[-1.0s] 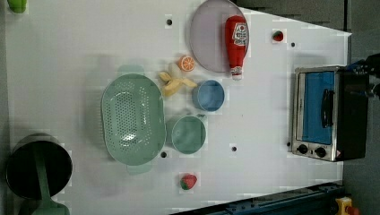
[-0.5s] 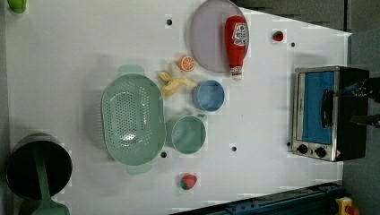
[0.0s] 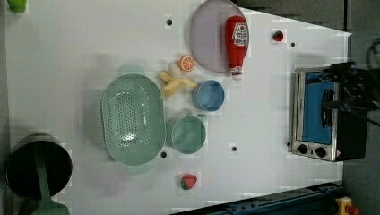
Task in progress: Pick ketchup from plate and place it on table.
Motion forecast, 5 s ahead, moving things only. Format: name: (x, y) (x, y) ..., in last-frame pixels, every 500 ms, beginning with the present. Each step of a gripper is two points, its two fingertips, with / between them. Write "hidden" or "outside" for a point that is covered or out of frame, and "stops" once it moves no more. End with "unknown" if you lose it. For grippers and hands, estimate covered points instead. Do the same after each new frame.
red ketchup bottle: (236, 45) (236, 45) (236, 45) (236, 45) (236, 43) (236, 39) (236, 37) (258, 42) (301, 56) (306, 85) (266, 105)
black robot gripper: (307, 82)/(324, 105) (275, 76)/(293, 95) (257, 69)/(275, 82) (239, 63)/(258, 69) (233, 52)/(251, 56) (228, 46)/(245, 49) (226, 44)/(240, 46) (249, 48)/(261, 49) (292, 61)/(302, 63) (295, 89)/(306, 92) (259, 108)/(273, 110)

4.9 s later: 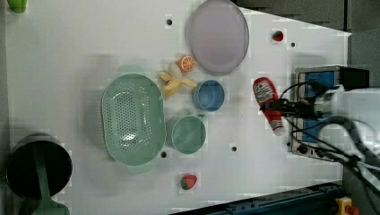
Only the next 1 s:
red ketchup bottle: (268, 104) (258, 107) (247, 110)
black robot gripper: (260, 109)/(273, 110) (257, 105)/(272, 109) (253, 101)/(270, 109)

